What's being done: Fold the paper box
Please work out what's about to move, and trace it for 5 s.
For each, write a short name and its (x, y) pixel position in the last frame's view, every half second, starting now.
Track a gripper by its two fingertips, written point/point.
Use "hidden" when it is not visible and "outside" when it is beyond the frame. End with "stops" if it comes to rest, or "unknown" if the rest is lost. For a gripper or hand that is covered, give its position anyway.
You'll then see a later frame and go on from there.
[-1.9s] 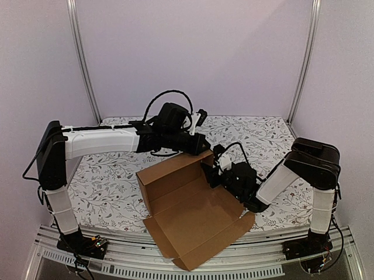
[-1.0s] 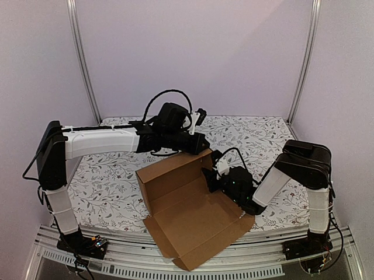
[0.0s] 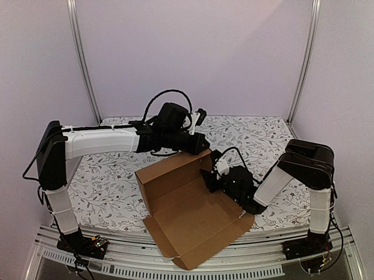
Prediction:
brown cardboard box: (191, 205) (190, 206) (190, 206) (190, 206) (190, 206) (188, 205) (188, 197) (192, 185) (197, 183) (201, 186) (200, 186)
robot's left gripper: (208, 146)/(208, 146) (206, 145)/(206, 145) (205, 145)/(205, 145) (205, 145)/(205, 145) (205, 144)/(205, 144) (203, 143)/(203, 143) (197, 143)/(197, 143) (182, 131)/(184, 132) (162, 125)/(166, 126) (161, 145)/(165, 146) (167, 156)/(171, 157)
robot's right gripper: (201, 169)/(211, 164) (208, 171)/(225, 160) (236, 188)/(255, 178) (250, 208)/(264, 206) (250, 215)/(258, 215) (247, 217)/(251, 217) (248, 212)/(248, 212) (252, 187)/(252, 187) (260, 174)/(260, 174) (268, 176)/(268, 176) (264, 173)/(266, 172)

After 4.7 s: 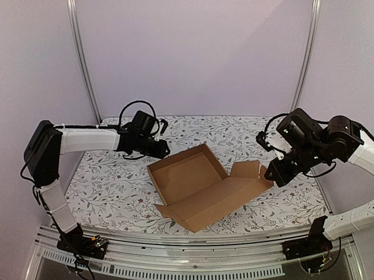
brown cardboard box: (203, 187) (198, 184) (195, 184) (195, 186) (197, 187) (200, 189) (199, 195) (200, 203) (204, 205) (205, 201) (206, 199)
robot's left gripper: (164, 151)/(169, 152) (167, 160)/(171, 160) (166, 168)/(169, 168) (164, 174)/(167, 174) (167, 182)/(169, 182) (176, 190)/(178, 190) (178, 198)/(181, 198) (163, 194)/(168, 194) (137, 180)/(145, 180) (159, 143)/(166, 145) (191, 118)/(197, 119)
robot's right gripper: (267, 176)/(267, 175) (263, 168)/(266, 165) (264, 150)/(274, 144) (265, 170)/(275, 167) (238, 167)/(245, 166) (215, 173)/(222, 172) (204, 185)/(210, 184) (205, 193)/(210, 190) (210, 197)/(214, 193) (225, 191)/(230, 186) (242, 215)/(247, 210)

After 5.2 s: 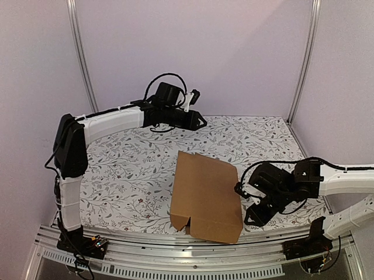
brown cardboard box: (206, 199) (206, 199) (199, 202) (187, 203) (184, 206) (186, 204) (186, 204) (189, 205) (189, 204) (191, 199) (195, 190)
robot's left gripper: (199, 123)/(205, 123) (205, 148)/(209, 149) (198, 159)/(202, 159) (184, 163)/(186, 163) (172, 167)/(174, 166) (156, 170)/(157, 170) (156, 175)/(158, 175) (158, 181)/(160, 181) (158, 186)/(159, 186) (157, 189)/(158, 189) (160, 188)/(161, 188)
robot's right gripper: (246, 223)/(250, 218) (244, 239)/(249, 234) (236, 242)/(241, 237) (227, 231)/(233, 227) (227, 221)/(233, 218) (222, 201)/(228, 197) (217, 218)/(222, 213) (238, 231)/(243, 226) (233, 231)/(238, 227) (232, 210)/(237, 207) (236, 188)/(241, 186)

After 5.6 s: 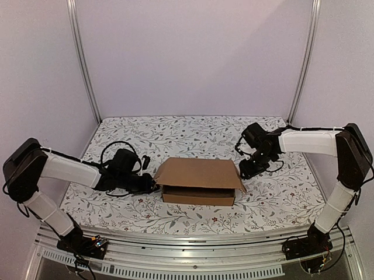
robot's left gripper: (156, 188)/(160, 188) (146, 191)/(153, 192) (145, 190)/(154, 197) (148, 178)/(158, 187) (152, 170)/(161, 179) (148, 168)/(157, 175) (141, 178)/(150, 183) (140, 182)/(148, 186) (143, 172)/(153, 178) (142, 159)/(152, 165) (146, 157)/(156, 164)
robot's right gripper: (242, 176)/(250, 173) (251, 180)/(261, 176) (247, 178)/(258, 175) (246, 180)/(257, 177) (247, 179)/(257, 176) (251, 186)/(262, 182) (247, 196)/(257, 191) (240, 185)/(250, 181) (235, 166)/(245, 163) stops

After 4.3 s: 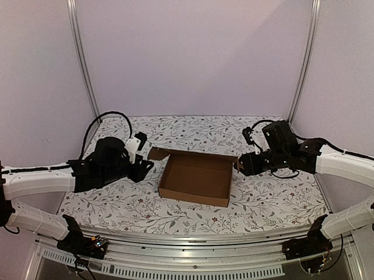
brown cardboard box: (196, 177) (195, 175) (195, 174) (196, 173) (196, 173) (196, 173) (196, 173) (195, 172) (193, 171) stops
robot's left gripper: (143, 158)/(153, 164) (146, 157)/(155, 165) (146, 156)/(155, 164) (147, 149)/(155, 157) (151, 145)/(158, 152) (153, 147)/(157, 152) (154, 147)/(158, 152) (156, 146)/(158, 149) (156, 148)/(156, 148) (154, 148)/(154, 148) (153, 150)/(153, 150)
robot's right gripper: (234, 166)/(245, 163) (235, 165)/(245, 161) (235, 164)/(245, 161) (235, 163)/(245, 159) (236, 162)/(246, 159) (236, 162)/(246, 158) (236, 162)/(246, 158) (236, 162)/(246, 158) (235, 162)/(246, 158) (238, 161)/(252, 153) (237, 165)/(246, 154)

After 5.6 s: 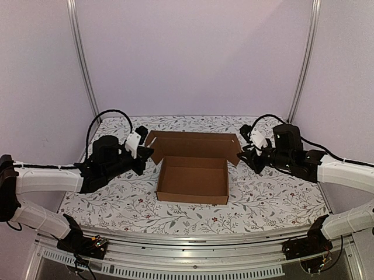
brown cardboard box: (193, 167) (193, 167) (195, 165) (199, 163) (205, 161) (206, 163) (206, 159) (209, 163) (211, 165) (214, 167) (215, 169)
robot's left gripper: (153, 150)/(153, 150) (153, 150)/(153, 150) (157, 148)/(157, 148) (162, 145)/(162, 145) (165, 148)/(165, 148) (171, 149)/(171, 149) (175, 152)/(175, 152) (176, 160)/(176, 160) (180, 169)/(180, 169) (180, 169)/(180, 169) (176, 171)/(176, 171)
robot's right gripper: (238, 155)/(243, 149) (238, 152)/(238, 152) (238, 152)/(238, 152) (237, 145)/(237, 145) (236, 141)/(236, 141) (240, 148)/(240, 148) (240, 157)/(240, 157) (240, 164)/(243, 164) (242, 171)/(251, 167) (261, 178)/(270, 173) (265, 154)/(273, 149)

